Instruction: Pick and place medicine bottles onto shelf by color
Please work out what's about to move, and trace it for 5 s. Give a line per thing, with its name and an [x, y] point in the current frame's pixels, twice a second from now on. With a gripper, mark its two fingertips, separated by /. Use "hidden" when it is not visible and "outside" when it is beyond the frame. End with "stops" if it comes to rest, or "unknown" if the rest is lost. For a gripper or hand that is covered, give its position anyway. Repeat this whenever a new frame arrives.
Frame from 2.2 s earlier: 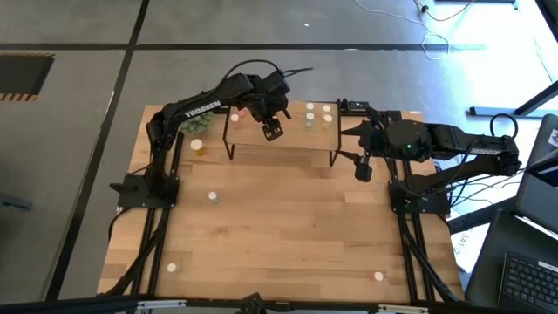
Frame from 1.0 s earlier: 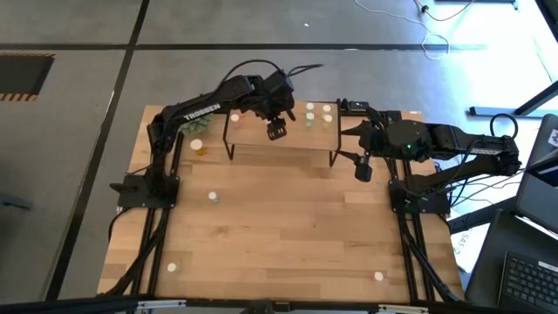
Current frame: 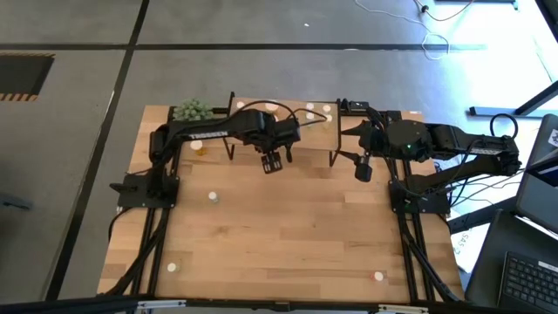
robot's left gripper: [269, 141]/[273, 155] [270, 132]/[274, 145] [270, 132]/[274, 145] [258, 156]/[264, 168] [234, 174]/[243, 185] [228, 191]/[240, 201] [214, 199]/[226, 210] [209, 193]/[218, 205] [215, 191]/[222, 205] [217, 184]/[225, 198] [219, 178]/[227, 192]
robot's right gripper: [335, 151]/[339, 134] [335, 151]/[339, 134] [335, 151]/[339, 134] [335, 151]/[339, 134] [335, 151]/[339, 134] [335, 151]/[339, 134] [335, 151]/[339, 134] [335, 151]/[339, 134] [341, 178]/[339, 160] [372, 232]/[368, 217] [376, 249]/[376, 235]

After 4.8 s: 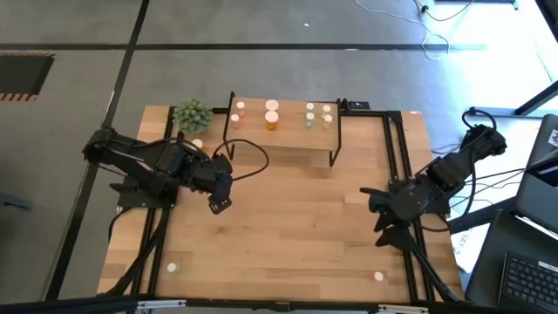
robot's right gripper: [376, 245]/[375, 232] [379, 259]/[377, 243] [390, 284]/[385, 267] [382, 288]/[377, 271] [381, 286]/[376, 269] [381, 285]/[377, 270] [377, 284]/[374, 272] [381, 286]/[378, 274] [382, 279]/[380, 268] stops

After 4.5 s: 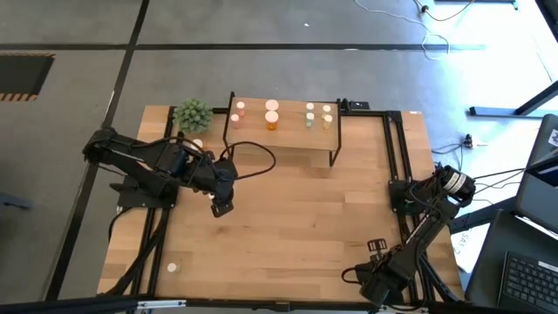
robot's left gripper: [228, 181]/[233, 195] [228, 181]/[233, 195] [228, 181]/[233, 195] [228, 180]/[232, 195] [228, 180]/[232, 195] [227, 179]/[232, 194] [227, 179]/[232, 194] [227, 179]/[232, 194] [227, 179]/[232, 194] [230, 178]/[236, 192] [260, 177]/[262, 193]
robot's right gripper: [382, 277]/[380, 268] [381, 276]/[379, 268] [371, 269]/[369, 261] [344, 246]/[343, 240] [311, 211]/[311, 205] [307, 209]/[307, 203] [307, 210]/[307, 203] [306, 211]/[307, 202] [309, 211]/[309, 201] [315, 206]/[316, 196] [325, 185]/[328, 175]

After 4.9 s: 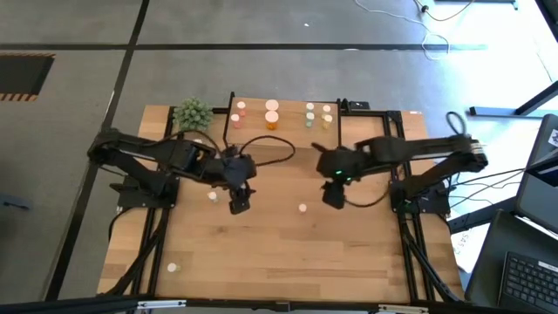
robot's left gripper: [252, 176]/[256, 191] [285, 182]/[286, 197] [300, 197]/[299, 211] [305, 198]/[302, 212] [305, 198]/[303, 211] [307, 200]/[305, 213] [305, 204]/[303, 217] [304, 205]/[303, 216] [304, 205]/[303, 213] [304, 207]/[303, 213] [299, 202]/[299, 208]
robot's right gripper: [321, 189]/[324, 178] [337, 174]/[339, 162] stops

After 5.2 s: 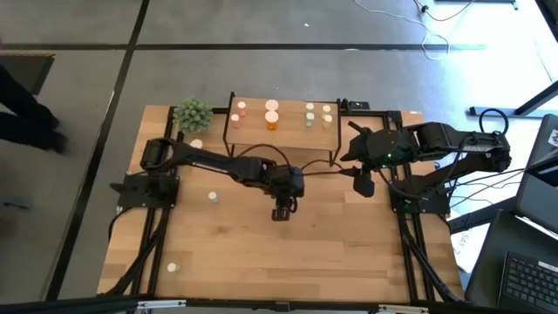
robot's left gripper: [295, 197]/[295, 203] [280, 165]/[281, 171] [248, 134]/[251, 139] [234, 126]/[238, 131] [237, 132]/[241, 136] stops

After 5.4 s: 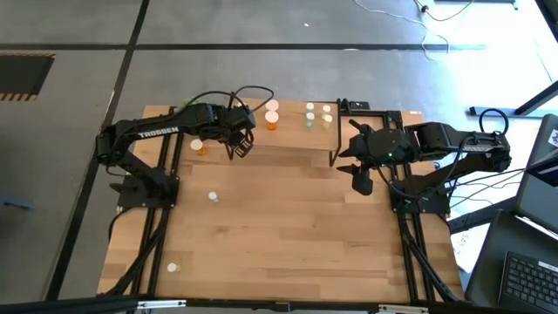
robot's left gripper: [233, 131]/[238, 136] [232, 130]/[238, 136] [232, 129]/[238, 135] [234, 126]/[241, 132] [238, 119]/[244, 125] [236, 138]/[242, 145] [216, 166]/[224, 171] [211, 186]/[219, 191] [200, 195]/[209, 200] stops
robot's right gripper: [337, 168]/[339, 156] [337, 168]/[339, 156] [337, 168]/[339, 156] [337, 168]/[339, 156] [336, 168]/[338, 156] [337, 168]/[338, 156] [337, 168]/[338, 156] [335, 169]/[336, 157] [332, 174]/[332, 161] [324, 176]/[324, 163] [315, 183]/[313, 170]

